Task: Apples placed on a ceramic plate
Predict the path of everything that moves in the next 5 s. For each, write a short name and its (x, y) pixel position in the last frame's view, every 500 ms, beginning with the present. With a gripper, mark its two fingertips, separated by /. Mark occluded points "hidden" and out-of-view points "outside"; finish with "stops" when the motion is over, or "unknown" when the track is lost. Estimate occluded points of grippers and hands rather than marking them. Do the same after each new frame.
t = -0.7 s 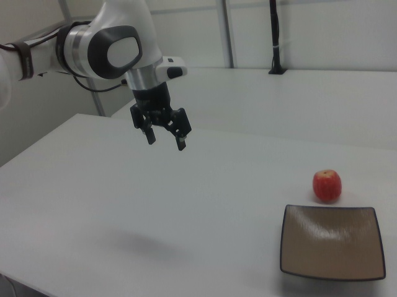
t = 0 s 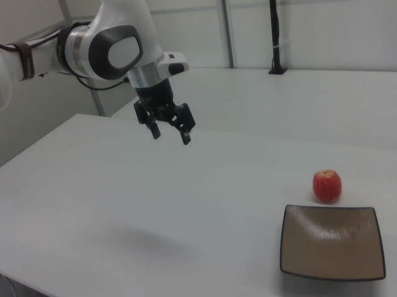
red apple: (327, 186) (327, 186) (327, 186) (327, 186) (327, 186) (329, 184) (330, 181) (332, 171) (331, 177) (329, 220) (328, 244)
gripper: (187, 143)/(159, 138) (242, 140)/(215, 136) (291, 156)/(263, 153) (322, 174)/(293, 172) (337, 180)/(308, 179) (340, 179)/(311, 179) (338, 179)/(317, 179) (348, 164)/(326, 164) (338, 166)/(315, 165) (336, 193)/(309, 190) (335, 197)/(301, 194)

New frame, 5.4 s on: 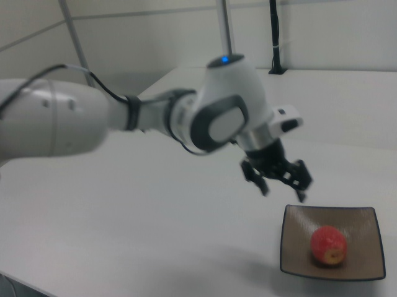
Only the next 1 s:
gripper: (307, 200)/(273, 196) (226, 164)/(197, 153) (176, 148)/(150, 141)

